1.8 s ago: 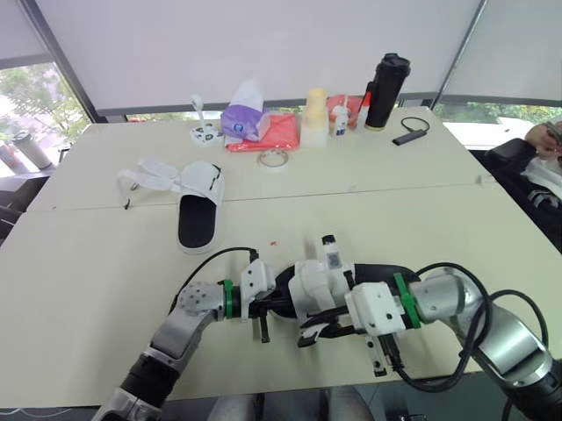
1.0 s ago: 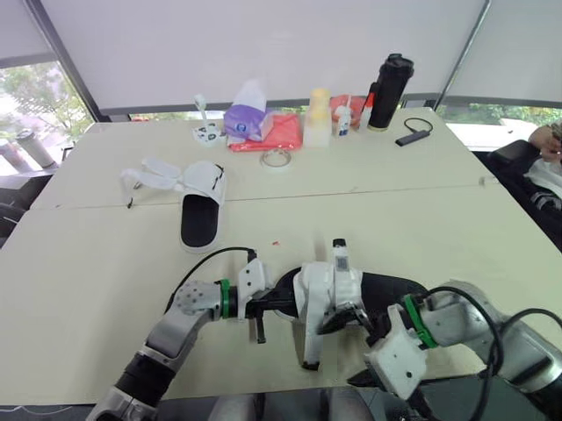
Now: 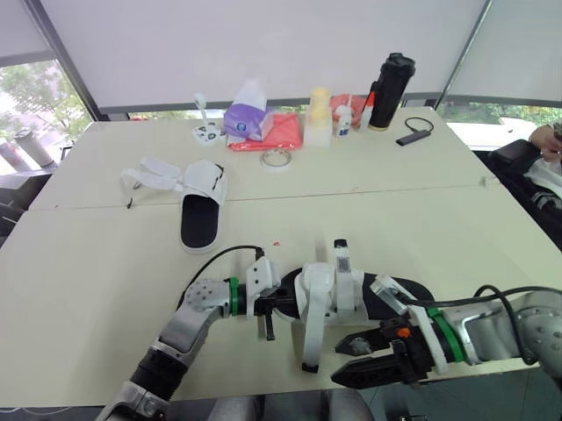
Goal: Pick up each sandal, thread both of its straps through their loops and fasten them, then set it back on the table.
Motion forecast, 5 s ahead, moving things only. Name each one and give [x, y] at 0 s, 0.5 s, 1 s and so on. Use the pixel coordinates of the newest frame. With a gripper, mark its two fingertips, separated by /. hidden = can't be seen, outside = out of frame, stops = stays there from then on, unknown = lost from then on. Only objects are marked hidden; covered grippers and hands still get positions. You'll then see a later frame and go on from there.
right gripper: [335, 348]/[331, 378] [308, 347]/[305, 360] [291, 340]/[288, 343] [296, 316]/[294, 319] [302, 292]/[300, 295] [305, 282]/[303, 285] [305, 282]/[303, 286] [303, 284]/[301, 288] [302, 282]/[300, 285] [302, 281]/[300, 284] [300, 287]/[298, 291]

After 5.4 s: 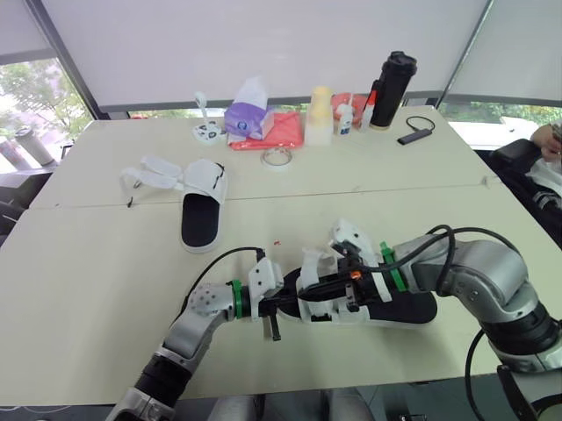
right gripper: [299, 291]/[297, 296] [303, 302]/[302, 307] [308, 312]/[307, 318] [317, 311]/[315, 337] [340, 310]/[336, 364] [359, 335]/[360, 381] [339, 333]/[334, 371] [321, 321]/[314, 352] [320, 319]/[308, 353] [320, 330]/[312, 348] [320, 339]/[317, 349]

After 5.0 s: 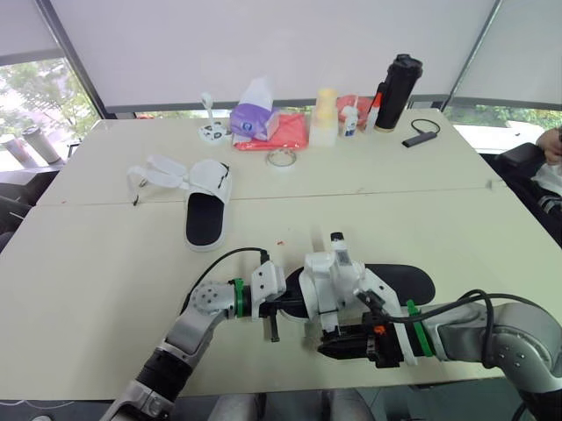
right gripper: [320, 339]/[317, 349] [320, 337]/[318, 345] [321, 336]/[319, 342] [336, 366]/[336, 372] [344, 366]/[344, 373] [340, 335]/[339, 348] [332, 303]/[330, 325] [323, 270]/[320, 303] [320, 243]/[310, 274] [318, 231]/[308, 257] [312, 250]/[306, 269]

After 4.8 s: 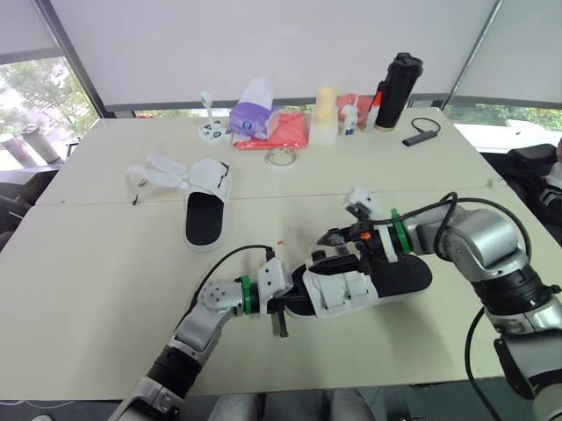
white sandal with black insole: [356, 284] [356, 284] [353, 281] [350, 279] [347, 279] stops
right gripper: [317, 242]/[308, 269] [304, 262]/[304, 268] [310, 252]/[311, 261] [309, 246]/[311, 254] [307, 245]/[309, 253] [305, 246]/[304, 258] [304, 241]/[299, 263] [311, 224]/[302, 251] [322, 199]/[311, 226] [359, 182]/[348, 215] [374, 214]/[369, 255]

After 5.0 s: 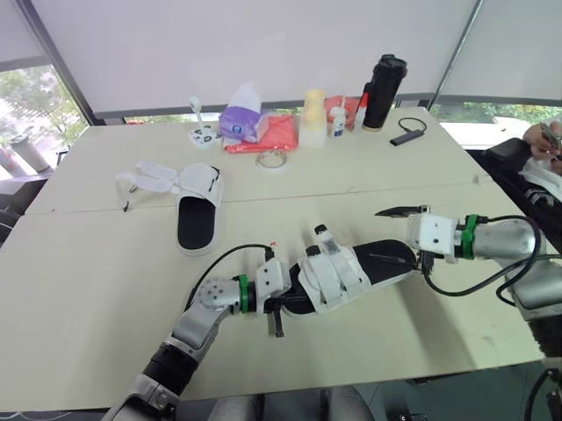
white sandal with black insole: [347, 276] [344, 277] [341, 279] [340, 278] [365, 224] [391, 200] [389, 206] [390, 205] [391, 204] [399, 207] [398, 207]
white sandal with black insole: [197, 206] [195, 205] [191, 207] [191, 206] [189, 207] [189, 206] [181, 209] [182, 209] [183, 209] [190, 206] [189, 206]
left gripper: [319, 295]/[319, 298] [297, 278]/[297, 282] [286, 258]/[286, 260] [280, 250]/[280, 253] [278, 246]/[278, 249] [281, 247]/[281, 250] [283, 246]/[283, 249] [281, 243]/[281, 246] [280, 240]/[280, 243] [246, 213]/[251, 214] [183, 177]/[206, 199]
right gripper: [374, 214]/[369, 255] [342, 231]/[341, 266] [319, 252]/[323, 275] [314, 269]/[320, 279] [341, 187]/[340, 196] [379, 165]/[379, 174] [384, 168]/[380, 180] [385, 174]/[375, 193] [386, 180]/[369, 206] [327, 199]/[312, 226] [310, 205]/[293, 233]

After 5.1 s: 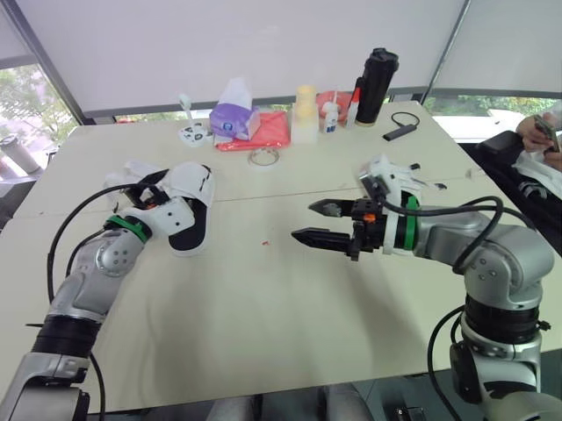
white sandal with black insole: [189, 206] [188, 206] [188, 206] [189, 206] [200, 209] [231, 234] [253, 269] [249, 286] [244, 304] stops
left gripper: [169, 169]/[197, 196] [173, 168]/[197, 192] [178, 166]/[197, 187] [185, 167]/[197, 181] [202, 178]/[206, 185] [244, 208]/[244, 214] [278, 248]/[274, 255] [274, 268]/[268, 278] [270, 288]/[262, 300] [241, 274]/[233, 301] [211, 261]/[204, 302]
right gripper: [308, 206]/[292, 233] [309, 205]/[292, 233] [310, 205]/[292, 233] [310, 205]/[292, 233] [311, 205]/[292, 233] [322, 204]/[303, 231] [336, 204]/[319, 231] [337, 206]/[320, 234] [337, 209]/[321, 238] [333, 213]/[317, 242] [328, 218]/[313, 247]

